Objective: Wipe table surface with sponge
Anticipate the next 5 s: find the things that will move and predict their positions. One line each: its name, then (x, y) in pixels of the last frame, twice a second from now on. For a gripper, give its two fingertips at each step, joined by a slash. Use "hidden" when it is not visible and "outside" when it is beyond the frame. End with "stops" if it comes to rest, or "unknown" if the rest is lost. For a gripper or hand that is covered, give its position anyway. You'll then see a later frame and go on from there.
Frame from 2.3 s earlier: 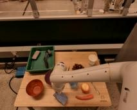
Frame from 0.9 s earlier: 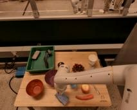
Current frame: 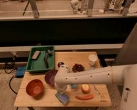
blue sponge: (62, 98) (61, 97) (56, 100) (55, 101) (61, 96) (66, 92) (68, 95) (59, 99) (49, 101) (50, 95) (61, 92)
robot's right gripper: (58, 93)/(57, 92) (58, 91)/(57, 91) (50, 95)/(49, 94) (49, 99)/(48, 98) (55, 91)/(54, 90) (63, 85)/(62, 85) (63, 89)/(63, 89) (55, 96)/(54, 95) (43, 99)/(42, 98) (44, 93)/(43, 93) (55, 89)/(54, 88)

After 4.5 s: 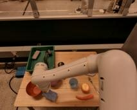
blue sponge: (50, 95) (61, 92) (64, 94) (68, 96) (61, 99) (51, 101) (53, 97) (61, 91) (66, 92) (61, 96) (55, 99)
purple bowl: (54, 78) (54, 77) (53, 78) (51, 78) (50, 79) (50, 79) (51, 78) stops
robot's right gripper: (44, 93)/(43, 93) (55, 89)/(54, 88) (63, 87)/(62, 87) (64, 91)/(63, 90) (56, 96)/(55, 96) (43, 101)/(42, 100) (44, 95)/(43, 95) (55, 88)/(55, 88) (63, 87)/(62, 87) (60, 94)/(59, 93) (48, 98)/(47, 98)

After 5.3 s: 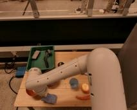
blue sponge: (50, 99) (54, 93) (62, 92) (66, 94) (63, 99) (55, 99) (54, 95) (59, 91) (67, 92) (66, 97) (59, 99)
purple bowl: (51, 77) (52, 77) (54, 76) stops
robot's right gripper: (43, 98)/(42, 97) (48, 90)/(47, 90) (57, 87)/(56, 86) (62, 90)/(61, 90) (58, 97)/(57, 96) (47, 98)/(46, 98) (46, 93)/(45, 92) (53, 87)/(52, 87) (62, 88)/(61, 87) (61, 95)/(60, 95) (51, 97)/(50, 97)

